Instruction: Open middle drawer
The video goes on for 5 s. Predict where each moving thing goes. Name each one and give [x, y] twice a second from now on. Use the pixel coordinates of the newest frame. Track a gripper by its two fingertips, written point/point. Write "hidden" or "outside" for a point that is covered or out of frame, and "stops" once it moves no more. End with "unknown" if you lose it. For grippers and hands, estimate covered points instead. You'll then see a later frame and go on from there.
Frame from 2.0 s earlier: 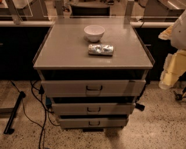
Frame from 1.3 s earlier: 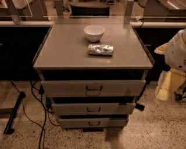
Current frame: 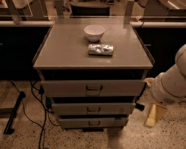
robot gripper: [145, 80]/[148, 125] [138, 94]/[139, 135] [134, 101]/[135, 139] [131, 103]/[132, 140] [128, 106]/[129, 142] [126, 106]/[127, 141] [124, 107]/[124, 139] [121, 107]/[120, 139] [119, 106]/[118, 137] [117, 104]/[116, 135] [114, 102]/[114, 131]

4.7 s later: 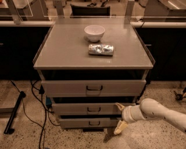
robot gripper: [116, 103]/[115, 134] [113, 102]/[113, 130] [112, 101]/[112, 129] [111, 100]/[112, 128] [111, 99]/[112, 126] [112, 98]/[112, 125] [112, 98]/[111, 124] [112, 98]/[111, 124] [112, 98]/[112, 125] [112, 99]/[113, 125] [113, 100]/[114, 126]

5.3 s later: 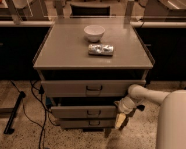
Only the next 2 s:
grey drawer with black handle: [94, 108] [94, 109] [94, 111] [94, 113] [94, 115]
robot gripper: [114, 102]/[117, 128] [117, 106]/[120, 130] [120, 110]/[124, 134] [122, 114]/[128, 137] [124, 118]/[132, 140]

